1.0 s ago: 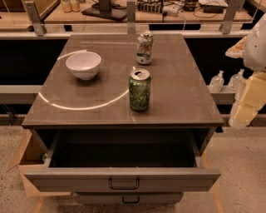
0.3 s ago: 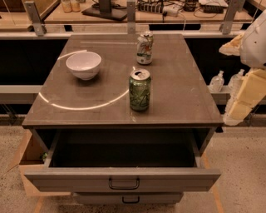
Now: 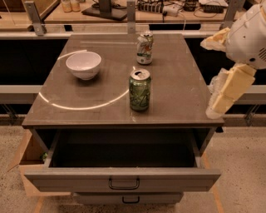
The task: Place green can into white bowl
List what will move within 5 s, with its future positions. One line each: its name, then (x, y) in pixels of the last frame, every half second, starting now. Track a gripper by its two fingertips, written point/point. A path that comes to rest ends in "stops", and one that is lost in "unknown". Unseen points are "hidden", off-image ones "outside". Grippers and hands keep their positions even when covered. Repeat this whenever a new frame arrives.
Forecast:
green can: (140, 90) (140, 90) (140, 90) (140, 90) (140, 90) (139, 89) (131, 63) (114, 32) (85, 13) (61, 17) (45, 25)
robot gripper: (211, 115)/(201, 45) (178, 109)/(172, 43) (158, 103)/(156, 45) (143, 100)/(142, 49) (130, 101)/(129, 59) (124, 94)/(123, 69) (113, 64)/(112, 41) (92, 28)/(92, 11) (61, 2)/(64, 0) (30, 2)/(36, 0) (9, 7)/(17, 0)

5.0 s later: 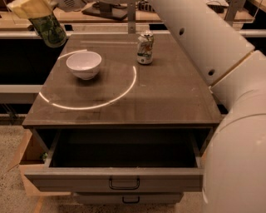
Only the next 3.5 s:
green can: (45, 25) (53, 36) (66, 44) (77, 46) (79, 47) (77, 48) (80, 53) (84, 56)
robot gripper: (9, 7)/(17, 0) (22, 24)/(26, 12) (39, 36)/(42, 22) (52, 38)/(55, 26) (54, 39)/(57, 27) (52, 41)/(57, 25) (51, 48)/(60, 14) (50, 54)/(62, 5)

